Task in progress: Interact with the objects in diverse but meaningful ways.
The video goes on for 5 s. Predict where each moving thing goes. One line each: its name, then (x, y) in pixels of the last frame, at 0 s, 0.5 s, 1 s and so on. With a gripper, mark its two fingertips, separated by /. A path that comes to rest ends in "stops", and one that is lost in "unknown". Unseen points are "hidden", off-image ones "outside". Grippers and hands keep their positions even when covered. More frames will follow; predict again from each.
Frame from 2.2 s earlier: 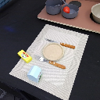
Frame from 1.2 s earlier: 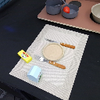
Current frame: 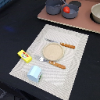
gripper: outside outside outside outside outside (50, 10)/(54, 2) (43, 19)/(50, 11) (33, 29)/(43, 21) (25, 40)/(37, 32) (28, 48)/(40, 40) (22, 53)/(34, 45)

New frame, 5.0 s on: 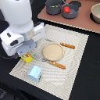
yellow butter box: (25, 56) (25, 56) (25, 56) (25, 56) (24, 57) (26, 53) (32, 40) (41, 29) (52, 25) (60, 26) (63, 31)
gripper: (22, 53)/(34, 45) (16, 53)/(29, 47) (17, 55)/(29, 48) (18, 58)/(30, 51) (20, 57)/(26, 54) (23, 55)/(28, 52) (27, 40)/(32, 37) (39, 28)/(43, 25) (48, 25)/(51, 22) (56, 27)/(59, 24) (60, 31)/(63, 28)

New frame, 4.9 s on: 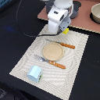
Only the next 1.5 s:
yellow butter box: (63, 29) (62, 36) stops
gripper: (59, 30)/(62, 27) (61, 34)/(65, 29) (63, 35)/(69, 27) (70, 27)/(76, 19)

